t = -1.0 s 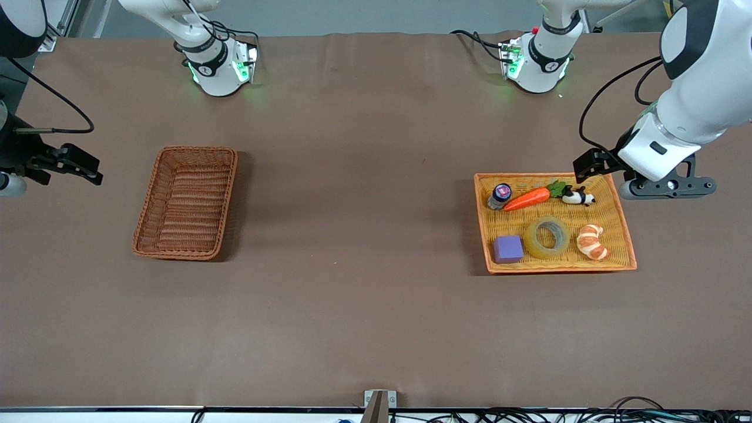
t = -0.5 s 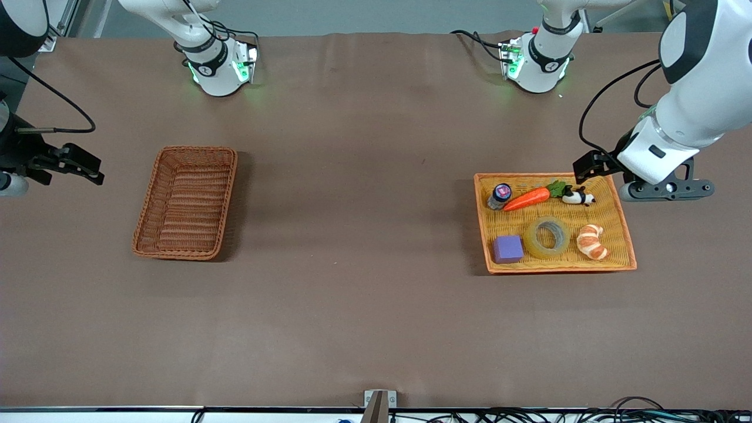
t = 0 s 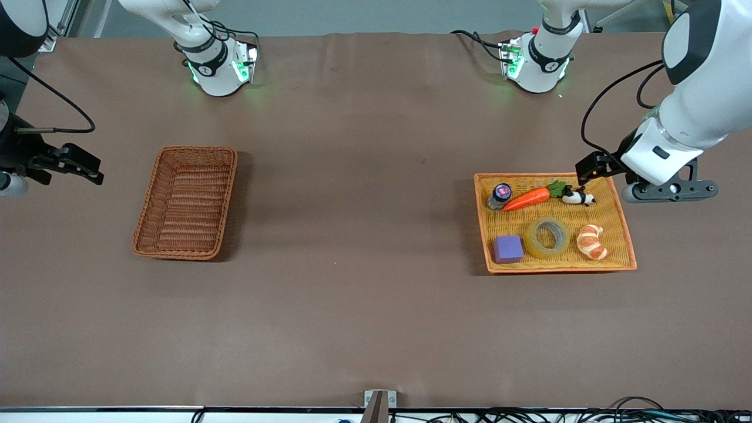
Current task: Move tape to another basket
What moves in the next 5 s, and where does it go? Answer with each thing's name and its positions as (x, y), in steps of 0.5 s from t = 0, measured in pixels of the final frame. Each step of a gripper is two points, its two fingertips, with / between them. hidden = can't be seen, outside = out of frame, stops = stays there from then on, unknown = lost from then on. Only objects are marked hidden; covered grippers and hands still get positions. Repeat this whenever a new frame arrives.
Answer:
yellowish tape roll: (545, 237) (545, 237) (545, 237) (545, 237) (545, 237) (546, 235) (527, 229) (498, 222) (403, 205) (343, 202) (340, 204)
robot's left gripper: (581, 182)/(625, 180) (583, 178)/(628, 177) (571, 192)/(610, 189) (558, 220)/(593, 218) (549, 232)/(580, 230) (553, 232)/(568, 230) (568, 231)/(575, 231) (519, 221)/(528, 221) (417, 204)/(425, 203) (356, 198)/(363, 198) (340, 204)/(357, 205)

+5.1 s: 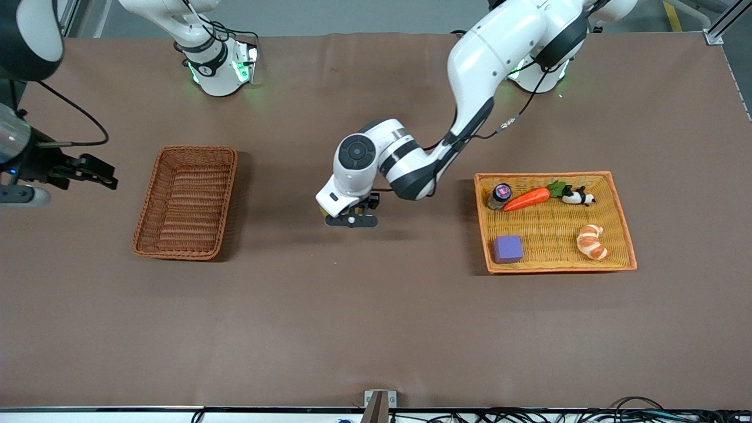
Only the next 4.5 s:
yellowish tape roll: (340, 204) (340, 204) (340, 204) (340, 204) (339, 204) (328, 201) (245, 204) (178, 201) (181, 199) (191, 201)
robot's left gripper: (338, 208)/(361, 209) (391, 211)/(428, 210) (476, 210)/(517, 210) (543, 190)/(588, 189) (597, 174)/(645, 172) (597, 175)/(643, 173) (595, 178)/(640, 175) (595, 173)/(641, 173) (598, 174)/(644, 174) (603, 176)/(649, 175)
robot's right gripper: (72, 185)/(116, 185) (194, 205)/(232, 197) (287, 204)/(320, 199) (313, 203)/(342, 198) (312, 202)/(338, 199) (314, 205)/(321, 204) (232, 214)/(240, 212) (155, 207)/(163, 205) (164, 204)/(171, 202) (165, 207)/(183, 204)

